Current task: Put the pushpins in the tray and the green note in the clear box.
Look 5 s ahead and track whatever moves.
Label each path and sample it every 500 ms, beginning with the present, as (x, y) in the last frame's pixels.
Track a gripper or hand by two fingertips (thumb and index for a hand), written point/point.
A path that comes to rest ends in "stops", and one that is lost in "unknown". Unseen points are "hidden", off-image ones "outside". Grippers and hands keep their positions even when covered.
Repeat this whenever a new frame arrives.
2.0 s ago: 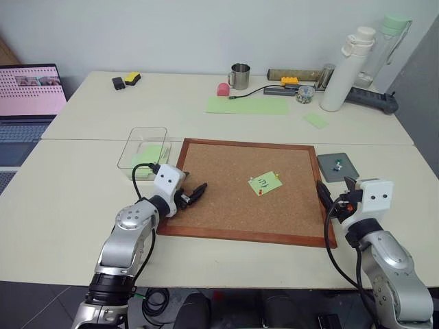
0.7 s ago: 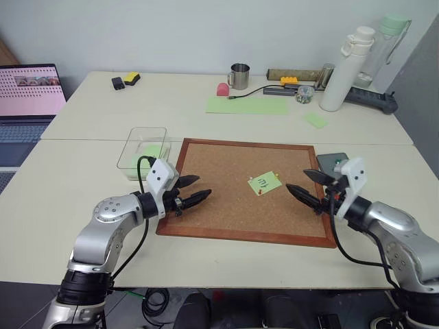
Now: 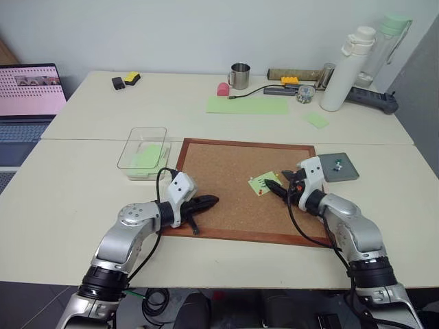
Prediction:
yellow pushpin: (276, 175) (276, 175) hidden hidden hidden (328, 164) hidden (328, 164) stops
left gripper: (219, 199)/(217, 198) (219, 201)/(218, 199) (219, 201)/(218, 199) (220, 202)/(219, 200) (222, 210)/(221, 208) (223, 215)/(222, 212) stops
right gripper: (264, 180)/(281, 171) (267, 175)/(276, 171) (271, 169)/(273, 167) (282, 158)/(284, 156) (337, 163)/(339, 161) (333, 163)/(335, 161) (305, 160)/(320, 154) (252, 190)/(264, 178) (249, 190)/(256, 183) (277, 177)/(279, 174) (310, 161)/(312, 159)

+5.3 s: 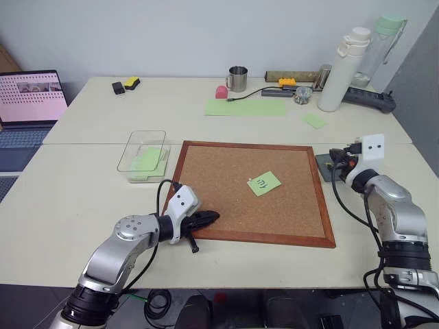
green note with writing: (265, 183) (265, 183) (265, 183) (265, 183) (263, 174) (261, 162) (253, 159) (247, 153) (239, 153) (231, 154) (222, 155)
left gripper: (219, 215)/(218, 213) (219, 216)/(217, 214) (217, 217)/(216, 215) (215, 219)/(214, 217) (214, 219)/(213, 218) (217, 206)/(214, 202) (237, 184)/(223, 174) (245, 178)/(231, 168) (239, 172)/(229, 164) (231, 166)/(224, 161) (222, 159)/(220, 158)
right gripper: (329, 151)/(331, 149) (317, 156)/(331, 151) (267, 171)/(283, 161) (237, 181)/(247, 173) (238, 168)/(243, 164) (239, 151)/(241, 149) (230, 148)/(232, 146) (221, 144)/(223, 141) (219, 144)/(221, 142) (218, 146)/(220, 144) (217, 148)/(219, 146)
human hand: outside outside (1, 157)/(5, 153) (1, 159)/(6, 154) (9, 152)/(17, 145) (22, 138)/(34, 127) outside outside outside outside outside

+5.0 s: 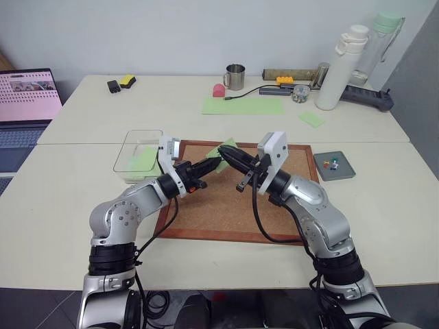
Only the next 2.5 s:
green note with writing: (222, 155) (245, 165) (260, 174) (256, 164) (165, 123) (147, 152)
left gripper: (222, 159)/(220, 158) (242, 167)/(240, 166) (255, 175)/(253, 173) (250, 167)/(248, 165) (165, 127)/(163, 125) (147, 145)/(144, 143)
right gripper: (217, 148)/(219, 146) (286, 145)/(289, 143) (325, 153)/(327, 151) (325, 150)/(338, 147) (276, 162)/(287, 146) (262, 170)/(272, 154)

